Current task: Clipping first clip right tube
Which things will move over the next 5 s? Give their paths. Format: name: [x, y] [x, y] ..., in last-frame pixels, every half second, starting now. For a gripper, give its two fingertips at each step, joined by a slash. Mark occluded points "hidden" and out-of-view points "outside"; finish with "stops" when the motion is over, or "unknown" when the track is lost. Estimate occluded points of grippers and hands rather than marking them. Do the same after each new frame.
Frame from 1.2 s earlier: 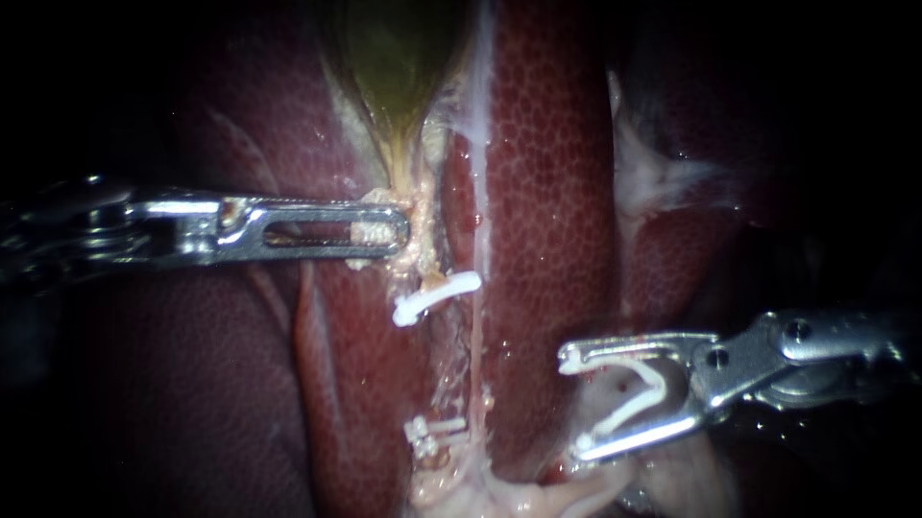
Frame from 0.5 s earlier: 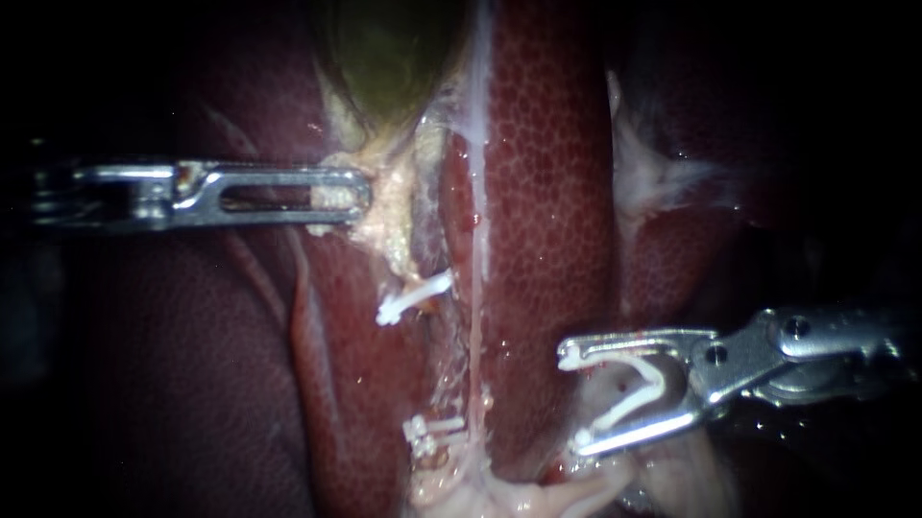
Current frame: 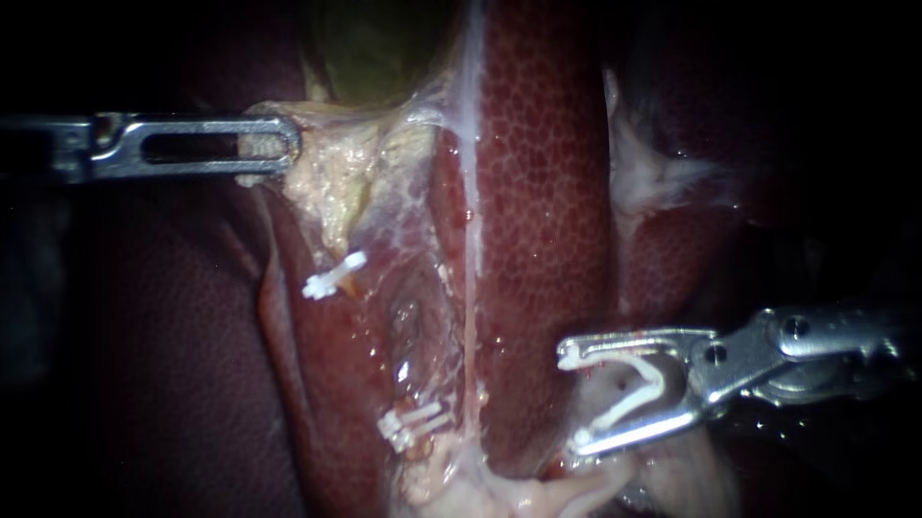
white V-shaped surgical clip: [621, 390] [589, 383] [558, 377] [526, 370] [501, 369] [481, 375] [473, 380] [468, 383] [462, 387] [456, 391] [454, 391]
right gripper: [560, 353]/[572, 445] [535, 347]/[543, 434] [510, 342]/[513, 423] [486, 337]/[484, 411] [463, 340]/[457, 410] [445, 349]/[437, 416] [436, 356]/[429, 418] [431, 363]/[426, 414] [423, 375]/[421, 408] [415, 387]/[415, 401] [413, 387]/[413, 401]

